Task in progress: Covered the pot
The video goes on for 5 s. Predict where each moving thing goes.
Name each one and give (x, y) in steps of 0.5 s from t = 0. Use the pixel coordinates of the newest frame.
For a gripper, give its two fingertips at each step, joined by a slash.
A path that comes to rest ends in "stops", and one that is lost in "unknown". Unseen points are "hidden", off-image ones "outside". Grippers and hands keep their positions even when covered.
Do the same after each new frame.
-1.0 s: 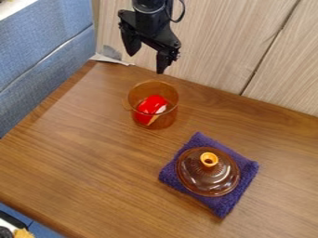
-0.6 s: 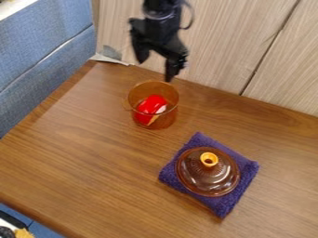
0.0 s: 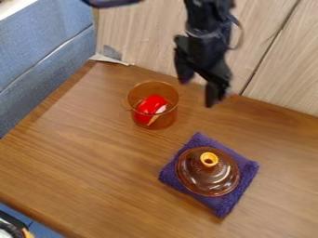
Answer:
amber glass lid: (208, 171) (208, 171) (208, 171) (207, 172) (208, 162) (203, 132) (177, 97) (155, 91) (151, 94) (153, 98) (153, 99)
black robot gripper: (184, 82)/(209, 106) (196, 123)/(217, 150) (197, 150)/(216, 178) (205, 156)/(216, 172) (205, 146)/(216, 162) (199, 115)/(210, 130) (169, 83)/(182, 96) (148, 77)/(162, 88) (145, 80)/(159, 90) (144, 85)/(161, 94) (139, 84)/(165, 97)

